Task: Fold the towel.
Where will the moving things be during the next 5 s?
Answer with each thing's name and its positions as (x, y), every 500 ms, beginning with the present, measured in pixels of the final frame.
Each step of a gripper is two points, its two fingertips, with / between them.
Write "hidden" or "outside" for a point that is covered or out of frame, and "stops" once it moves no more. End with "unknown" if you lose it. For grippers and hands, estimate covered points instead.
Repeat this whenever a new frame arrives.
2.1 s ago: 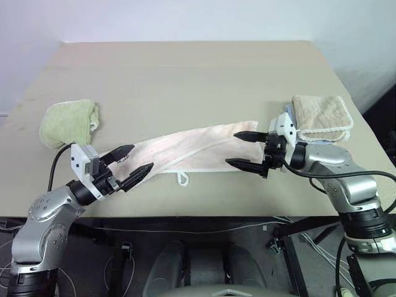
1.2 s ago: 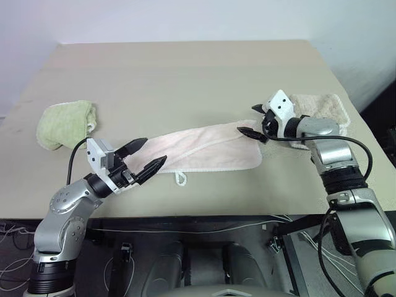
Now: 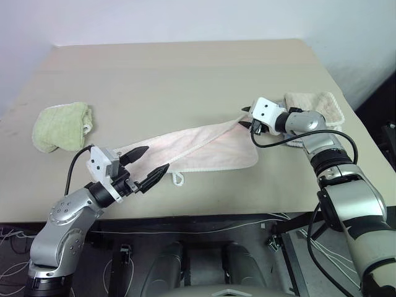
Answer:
pink towel: (180, 151) (183, 144) (183, 133) (176, 131) (176, 127) (178, 120) (178, 116) (180, 118) (179, 112) (174, 83) (178, 74)
left gripper: (149, 147)/(170, 164) (138, 152)/(158, 171) (117, 161)/(137, 180) (107, 170)/(126, 191) (121, 173)/(135, 196) (130, 171)/(143, 195) (139, 169)/(152, 193) (137, 181)/(139, 184) (113, 140)/(114, 141) (83, 72)/(84, 74) (81, 62)/(81, 64)
right gripper: (241, 109)/(238, 122) (241, 98)/(241, 101) (242, 66)/(241, 70) (237, 58)/(235, 63) (235, 50)/(234, 55) (237, 37)/(236, 42) (237, 31)/(236, 37) (239, 35)/(238, 41) (251, 35)/(249, 40) (271, 18)/(269, 22) (279, 36)/(277, 39)

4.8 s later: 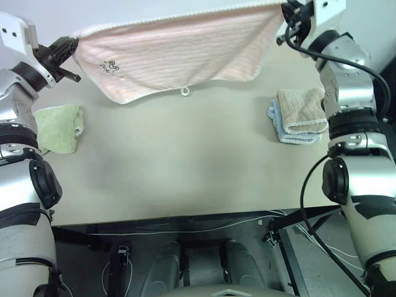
pink towel: (178, 51) (178, 107) (175, 143) (172, 168) (170, 168) (169, 162) (169, 160) stops
left gripper: (77, 39)/(78, 41) (86, 97)/(87, 99) (81, 151)/(82, 153) (71, 191)/(72, 192) (76, 172)/(78, 174) (86, 152)/(87, 153) (95, 148)/(96, 150) (83, 136)/(93, 142) (73, 125)/(89, 133) (81, 130)/(97, 136) (89, 134)/(104, 140)
right gripper: (283, 2)/(282, 6) (272, 86)/(271, 90) (271, 149)/(270, 154) (271, 190)/(270, 195) (266, 171)/(264, 176) (258, 150)/(256, 154) (250, 141)/(248, 144) (248, 132)/(240, 144) (253, 129)/(241, 144) (254, 137)/(243, 150) (256, 145)/(244, 157)

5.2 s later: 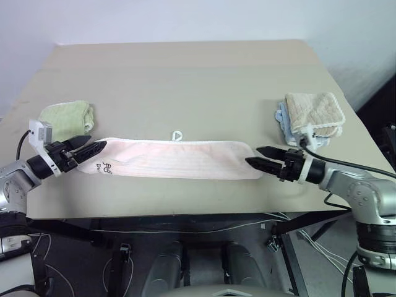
pink towel: (170, 159) (169, 159) (168, 160) (169, 159) (182, 157) (207, 158) (197, 160) (187, 162) (183, 163) (181, 163) (179, 163)
left gripper: (92, 136)/(106, 142) (124, 142)/(137, 154) (154, 154)/(164, 171) (153, 155)/(164, 173) (156, 157)/(166, 175) (159, 156)/(168, 173) (158, 159)/(168, 177) (157, 162)/(167, 180) (157, 166)/(168, 184) (158, 167)/(168, 186) (158, 169)/(169, 188)
right gripper: (256, 148)/(245, 159) (255, 157)/(247, 161) (246, 165)/(242, 165) (248, 157)/(245, 158) (265, 154)/(262, 155) (294, 149)/(292, 150) (269, 154)/(267, 155) (244, 158)/(241, 160) (227, 161)/(225, 166) (216, 164)/(213, 176) (205, 166)/(202, 186)

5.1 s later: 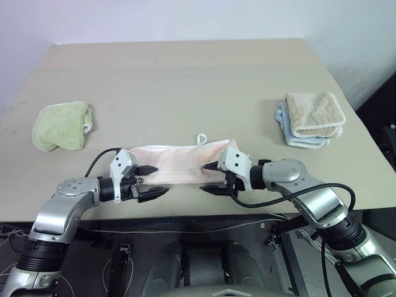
left gripper: (158, 169)/(170, 189) (159, 168)/(170, 188) (158, 168)/(169, 188) (157, 168)/(168, 189) (157, 169)/(167, 190) (156, 169)/(166, 191) (158, 166)/(169, 188) (160, 162)/(172, 184) (159, 164)/(170, 186) (158, 166)/(169, 188) (160, 155)/(171, 178)
right gripper: (202, 167)/(199, 188) (227, 152)/(220, 177) (237, 151)/(230, 171) (233, 161)/(230, 171) (227, 170)/(226, 172) (217, 159)/(216, 161) (216, 156)/(216, 158) (227, 166)/(226, 169) (227, 167)/(227, 169) (208, 154)/(207, 156) (201, 144)/(201, 146)

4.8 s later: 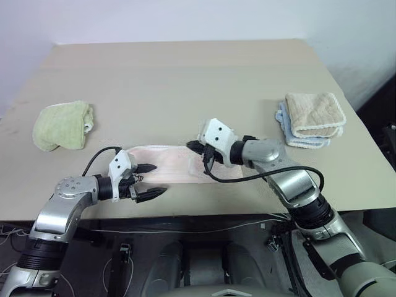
left gripper: (157, 167)/(167, 189) (165, 138)/(177, 161) (178, 144)/(186, 168) (176, 153)/(184, 177) (173, 158)/(181, 183) (170, 161)/(179, 185) (169, 164)/(179, 187) (169, 166)/(179, 190) (168, 164)/(178, 188) (168, 152)/(180, 175) (170, 136)/(183, 157)
right gripper: (187, 144)/(186, 145) (223, 145)/(222, 148) (228, 156)/(227, 158) (220, 154)/(220, 160) (224, 157)/(224, 178) (217, 154)/(218, 158) (196, 144)/(199, 148) (190, 137)/(192, 143) (191, 131)/(191, 151) (204, 127)/(199, 150) (218, 145)/(212, 163)

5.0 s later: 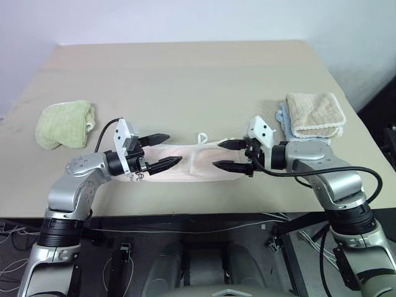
left gripper: (170, 136)/(183, 157) (185, 143)/(193, 157) (199, 155)/(203, 162) (207, 162)/(209, 164) (179, 131)/(187, 137) (123, 109)/(146, 120) (84, 164)/(104, 164) (105, 178)/(113, 177) (114, 166)/(120, 166) (115, 163)/(118, 164) (114, 165)/(116, 167)
right gripper: (218, 145)/(212, 163) (220, 146)/(217, 156) (219, 142)/(217, 148) (218, 137)/(217, 139) (216, 132)/(212, 139) (214, 130)/(204, 149) (200, 145)/(194, 171) (195, 147)/(189, 174) (199, 146)/(192, 173) (202, 145)/(195, 172) (204, 146)/(196, 172)

